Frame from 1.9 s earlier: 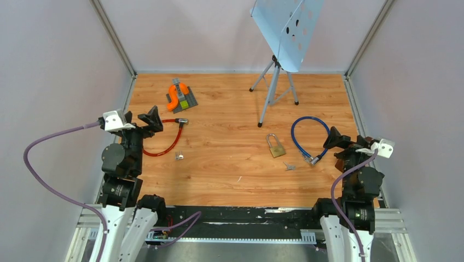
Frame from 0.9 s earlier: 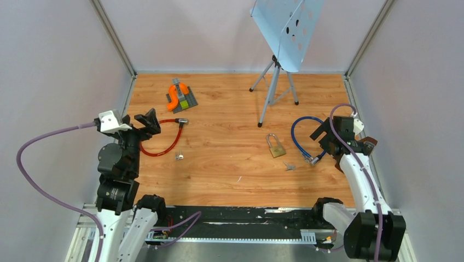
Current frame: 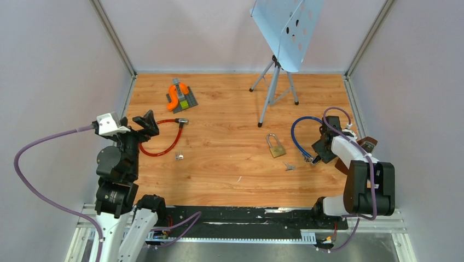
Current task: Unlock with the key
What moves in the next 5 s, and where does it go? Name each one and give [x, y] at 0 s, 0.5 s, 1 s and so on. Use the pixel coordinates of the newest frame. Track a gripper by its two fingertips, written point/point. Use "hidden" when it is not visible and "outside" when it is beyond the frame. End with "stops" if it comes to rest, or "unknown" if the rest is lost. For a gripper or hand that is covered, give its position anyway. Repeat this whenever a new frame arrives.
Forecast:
blue cable lock: [310, 139] [312, 136] [293, 120] [252, 129] [232, 132] [220, 134] stops
robot's left gripper: [126, 117]/[150, 110] [129, 116]/[152, 109] [135, 114]/[159, 108] [136, 114]/[159, 109] [135, 115]/[158, 110] [136, 115]/[159, 110] [140, 114]/[162, 109] [143, 114]/[166, 109] [145, 114]/[167, 109] [145, 114]/[167, 109] [169, 116]/[188, 112]
robot's right gripper: [317, 152]/[323, 159] [319, 151]/[320, 153] [307, 136]/[309, 137] [266, 142]/[268, 142] [243, 139]/[245, 139] [232, 139]/[248, 140] [272, 129]/[289, 134] [291, 144]/[307, 150] [293, 153]/[306, 159] [298, 154]/[299, 155] [284, 141]/[285, 141]

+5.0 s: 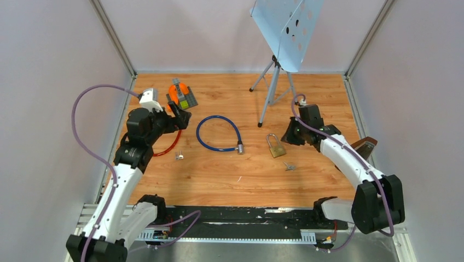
small silver keys on a ring: hidden [239, 161] [241, 171] [243, 171] hidden hidden hidden hidden [242, 143] stops
robot's left gripper: [171, 116]/[189, 113] [184, 128]/[199, 123] [186, 131]/[201, 127] [192, 135]/[207, 131] [188, 136]/[204, 132] [186, 137]/[203, 133] [194, 138]/[210, 134] [214, 142]/[227, 137] [233, 142]/[242, 139] [240, 140]/[244, 139] [241, 138]/[241, 138]
robot's right gripper: [282, 140]/[282, 140] [240, 158]/[240, 157] [247, 177]/[255, 173] [240, 171]/[249, 166] [240, 173]/[247, 168] [241, 172]/[243, 170] [243, 167]/[244, 166] [242, 154]/[243, 153] [243, 148]/[244, 148] stops

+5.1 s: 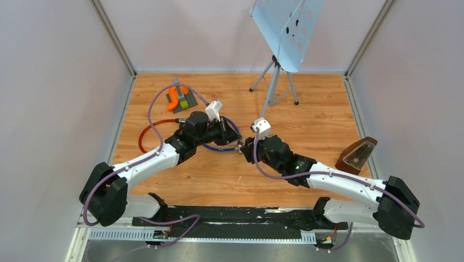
small silver keys on a ring: [240, 145] [241, 113] [253, 111] [257, 116] [260, 119] [261, 121] [262, 123] [262, 125] [266, 129] [270, 133] [271, 136]
robot's left gripper: [240, 136]/[240, 136] [241, 104]/[241, 104] [252, 104]/[252, 104] [256, 110]/[256, 110] [260, 111]/[260, 111] [261, 111]/[261, 111] [263, 111]/[263, 111] [258, 112]/[261, 113] [216, 117]/[229, 111] [223, 138]/[240, 132] [229, 145]/[242, 143]
robot's right gripper: [241, 148]/[246, 145] [257, 122]/[264, 117] [264, 116]/[266, 111] [266, 117]/[267, 114] [266, 115]/[266, 114] [266, 115]/[266, 114] [265, 115]/[265, 115] [264, 118]/[264, 118] [268, 129]/[268, 129] [271, 132]/[271, 132] [274, 134]/[274, 134]

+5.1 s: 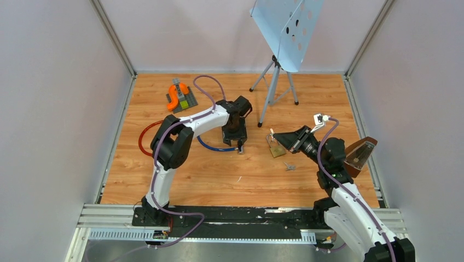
blue cable lock: [220, 134] [218, 136] [217, 138] [223, 135] [228, 134] stops
small silver keys on a ring: [271, 136] [270, 137] [270, 139] [265, 141] [258, 143] stops
robot's left gripper: [231, 145]/[243, 143] [238, 147]/[243, 146] [239, 143]/[243, 141] [241, 127]/[245, 124] [245, 129]/[248, 125] stops
robot's right gripper: [274, 134]/[274, 134] [273, 136]/[273, 136] [271, 138]/[271, 138] [264, 140]/[264, 140] [257, 140]/[257, 140] stops

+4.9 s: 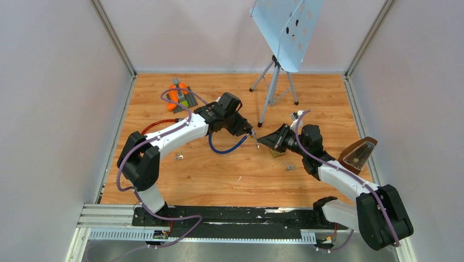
blue cable lock: [229, 134] [229, 134] [228, 135] [228, 135] [229, 135] [236, 125] [233, 122] [229, 127] [226, 129] [227, 130] [231, 130]
small silver keys on a ring: [257, 143] [256, 141] [254, 142] [253, 142] [254, 141] [257, 137] [253, 138] [246, 140] [243, 138] [245, 137] [250, 137]
robot's left gripper: [248, 130]/[251, 127] [248, 130]/[251, 126] [247, 130]/[250, 127] [247, 132]/[250, 129] [247, 131]/[250, 128] [250, 123]/[252, 120] [247, 121]/[250, 119] [240, 125]/[243, 122] [238, 129]/[241, 126] [238, 129]/[241, 126] [243, 126]/[246, 123]
robot's right gripper: [259, 139]/[259, 139] [257, 138]/[257, 138] [255, 139]/[255, 139] [255, 138]/[255, 138] [256, 137]/[256, 137] [258, 131]/[258, 132] [255, 130]/[255, 133] [253, 132]/[261, 128] [237, 146]/[247, 137] [243, 141]/[245, 139] [249, 138]/[251, 136]

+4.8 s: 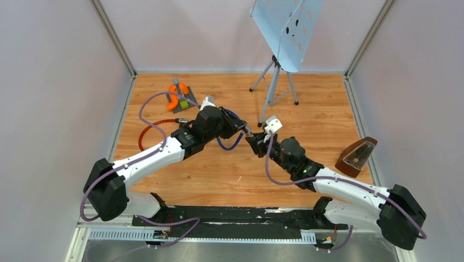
small silver keys on a ring: [250, 136] [251, 138] [249, 141] [246, 143] stops
robot's right gripper: [247, 137]/[249, 136] [248, 139]/[250, 139] [246, 135]/[252, 133] [244, 136]/[251, 134] [248, 151]/[255, 139] [247, 149]/[250, 143] [246, 149]/[248, 143] [245, 146]/[245, 145] [243, 145]/[244, 143] [246, 143]/[257, 136] [242, 132]/[251, 132]

